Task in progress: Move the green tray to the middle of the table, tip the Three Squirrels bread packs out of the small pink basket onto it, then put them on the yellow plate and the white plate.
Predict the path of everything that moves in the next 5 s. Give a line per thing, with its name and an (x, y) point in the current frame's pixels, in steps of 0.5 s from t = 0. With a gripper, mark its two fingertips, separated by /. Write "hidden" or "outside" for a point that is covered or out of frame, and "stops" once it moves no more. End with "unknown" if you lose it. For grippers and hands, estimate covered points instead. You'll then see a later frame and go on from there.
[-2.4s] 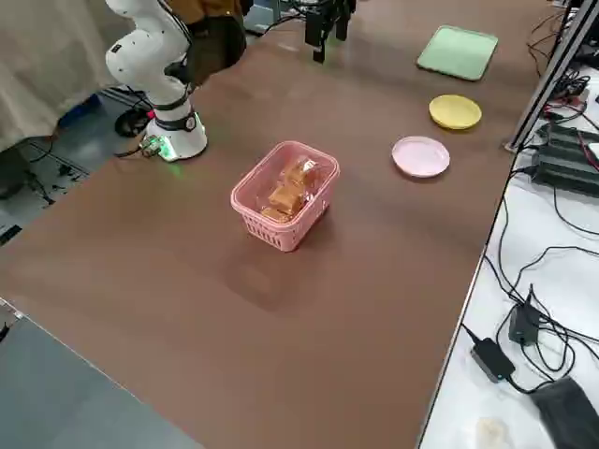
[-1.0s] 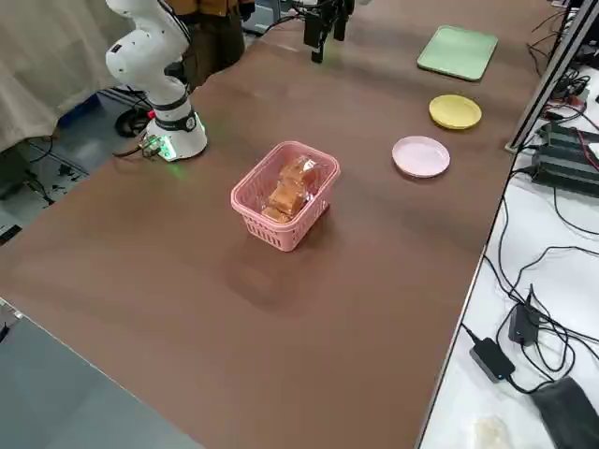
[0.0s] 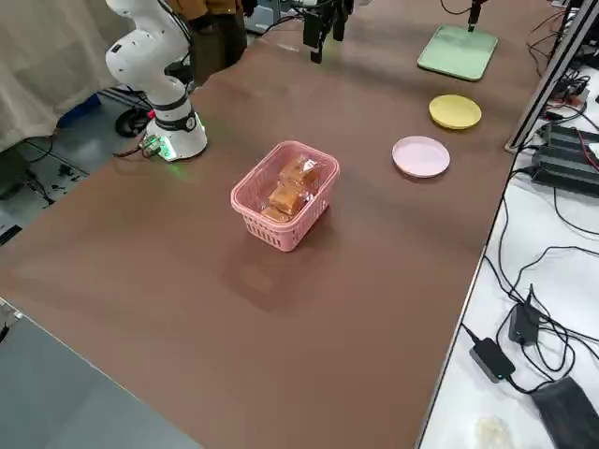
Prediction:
green tray: (458, 52) (458, 52) (450, 55) (427, 62) (404, 68) (388, 79) (376, 94) (365, 108) stops
robot's left gripper: (471, 29)/(470, 22) (464, 34)/(465, 29) (466, 32)/(466, 30) (455, 36)/(455, 36) (416, 43)/(416, 42) (392, 57)/(392, 56) (382, 77)/(383, 77) (389, 79)/(393, 76) (451, 16)/(454, 8) outside outside
robot's right gripper: (317, 61)/(337, 41) (317, 60)/(337, 40) (317, 60)/(337, 40) (318, 60)/(337, 40) (318, 59)/(338, 39) (316, 68)/(335, 48) (325, 97)/(340, 78) (316, 123)/(329, 104) (308, 140)/(321, 122) (309, 146)/(321, 128) (308, 155)/(320, 137)

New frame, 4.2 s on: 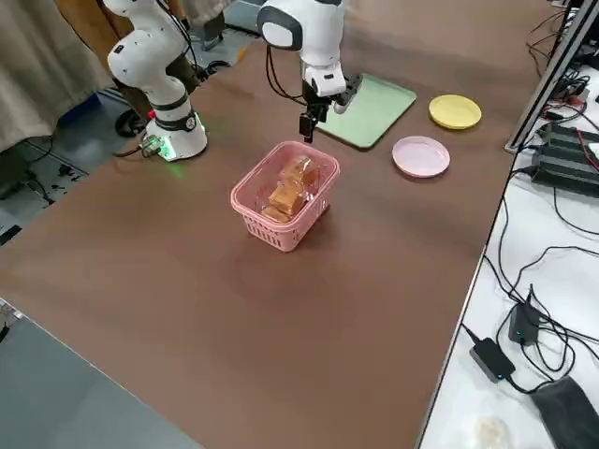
pink plastic basket: (285, 195) (285, 195) (285, 195) (285, 195) (285, 195) (289, 194) (295, 191) (300, 188) (320, 150) (344, 104) (368, 57)
wrapped bread pack: (286, 197) (286, 198) (286, 198) (285, 198) (285, 198) (289, 197) (295, 195) (301, 192) (320, 157) (343, 113) (366, 69)
wrapped bread pack: (276, 214) (276, 214) (276, 214) (276, 214) (276, 214) (280, 214) (288, 213) (295, 212) (315, 177) (339, 133) (362, 90)
wrapped bread pack: (299, 172) (298, 173) (297, 175) (296, 176) (297, 177) (301, 175) (306, 171) (312, 167) (331, 131) (353, 88) (375, 44)
wrapped bread pack: (307, 181) (307, 181) (307, 181) (307, 181) (307, 181) (309, 179) (313, 177) (317, 174) (337, 136) (361, 88) (385, 40)
robot's right gripper: (310, 141)/(322, 122) (308, 150)/(321, 132) (309, 158)/(321, 140) (309, 163)/(321, 145) (307, 168)/(318, 152) (307, 169)/(314, 160) (309, 166)/(310, 165) (314, 160)/(315, 158) (329, 121)/(330, 120) (357, 54)/(358, 53) (378, 20)/(379, 18)

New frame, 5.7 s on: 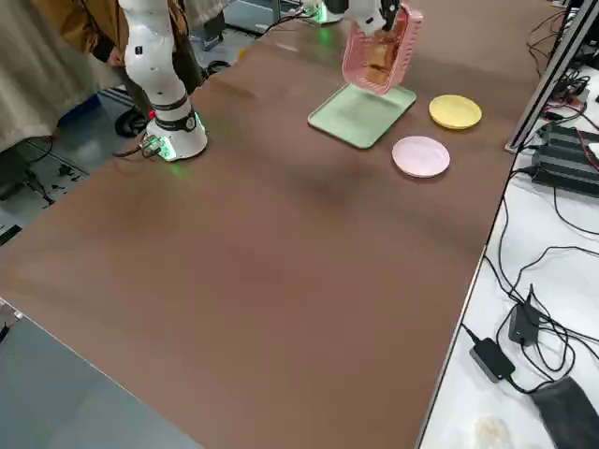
pink plastic basket: (382, 48) (389, 48) (396, 49) (399, 50) (397, 50) (394, 50) (389, 52) (382, 54) (374, 57) (366, 60) (373, 54)
wrapped bread pack: (378, 59) (385, 61) (392, 63) (387, 71) (365, 90) (343, 109) (343, 110) (342, 111) (340, 113) stops
wrapped bread pack: (377, 74) (385, 74) (392, 73) (393, 75) (385, 81) (376, 87) (374, 88) hidden hidden hidden hidden
wrapped bread pack: (384, 41) (389, 44) (395, 47) (397, 52) (394, 61) (391, 70) (386, 70) (380, 73) (374, 78) (368, 82) (373, 87)
wrapped bread pack: (392, 39) hidden hidden hidden hidden (393, 56) (388, 59) (382, 67) (376, 77) (371, 88) (375, 87)
robot's right gripper: (389, 3)/(389, 1) (394, 5)/(395, 3) (397, 8)/(397, 6) (396, 11)/(396, 9) (393, 13)/(393, 11) (386, 18)/(386, 17) (381, 23)/(381, 21) (369, 26)/(369, 24) (360, 29)/(359, 28) (356, 36)/(356, 35) (358, 34)/(357, 33)

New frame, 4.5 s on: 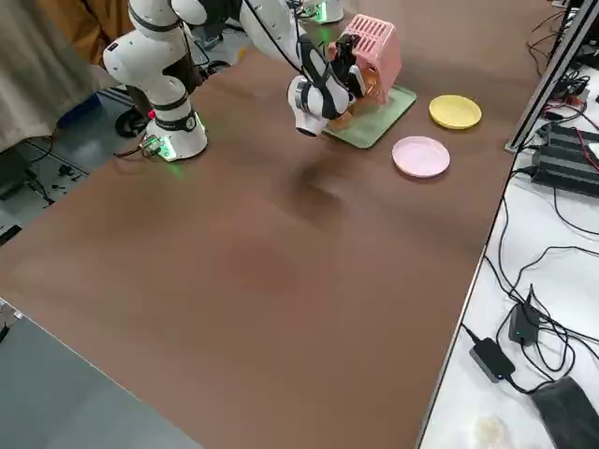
pink plastic basket: (366, 60) (373, 54) (380, 49) (388, 43) (398, 36) (405, 32) (411, 30) (416, 28) (398, 49) (373, 74) (348, 100)
wrapped bread pack: (368, 82) (373, 87) (378, 91) (382, 94) stops
wrapped bread pack: (371, 88) (375, 87) (379, 86) stops
robot's left gripper: outside outside outside outside outside outside outside outside outside (421, 16)/(432, 10) (405, 40)/(413, 33)
robot's right gripper: (356, 36)/(356, 35) (358, 34)/(357, 33) (370, 24)/(369, 23) (378, 20)/(378, 19) (386, 9)/(386, 8) (396, 6)/(396, 5) outside outside outside (404, 2)/outside (363, 59)/(364, 57)

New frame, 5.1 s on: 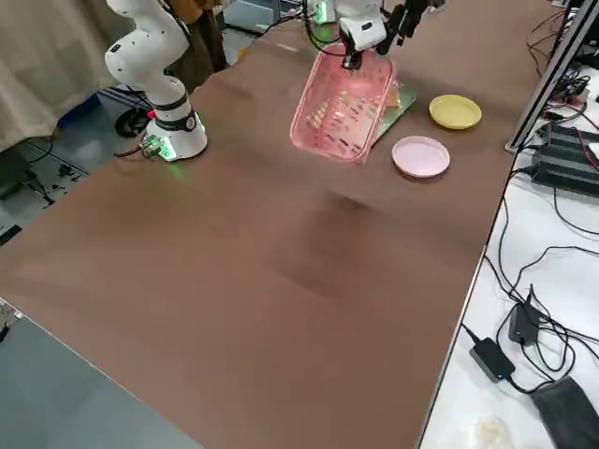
pink plastic basket: (343, 105) (321, 137) (299, 168) (295, 174) (292, 181) stops
wrapped bread pack: (383, 89) (382, 90) (382, 91) (380, 89) (378, 87) (374, 84) (367, 80) stops
robot's left gripper: (399, 45)/(408, 37) (374, 69)/(382, 60) (378, 89)/(385, 78) (379, 96)/(384, 84) (378, 97)/(384, 86) (363, 90)/(370, 78) (356, 85)/(365, 72) (374, 65)/(383, 52) (391, 63)/(401, 51) (401, 87)/(402, 75) (404, 103)/(399, 94)
robot's right gripper: (354, 70)/(355, 68) (335, 109)/(336, 107) (318, 137)/(319, 136) (311, 147)/(312, 145) (303, 152)/(312, 140) (313, 138)/(327, 120) (329, 95)/(348, 74) (304, 55)/(326, 34) (300, 48)/(322, 28) (304, 43)/(326, 24) (303, 43)/(325, 24)

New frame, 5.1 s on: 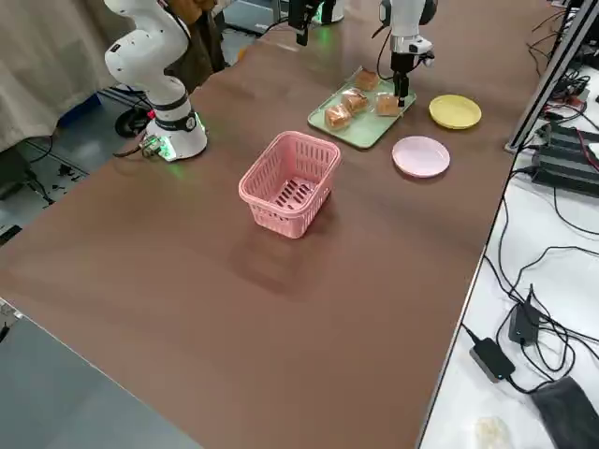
wrapped bread pack: (387, 105) (384, 106) (388, 98) (389, 96) (388, 96) (387, 96) (394, 95) stops
robot's left gripper: (401, 105)/(397, 96) (396, 110)/(392, 100) (397, 107)/(396, 94) (404, 101)/(405, 86) (417, 76)/(421, 61) (370, 92)/(380, 77) (379, 97)/(388, 82) (390, 95)/(400, 80) (373, 91)/(383, 77) (324, 91)/(336, 78) (320, 93)/(332, 80)
robot's right gripper: (303, 43)/(325, 24) (307, 44)/(329, 24) (302, 34)/(325, 15) (321, 19)/outside (332, 36)/(352, 18) (326, 43)/(346, 26) (326, 41)/(344, 24) (328, 43)/(346, 27) stops

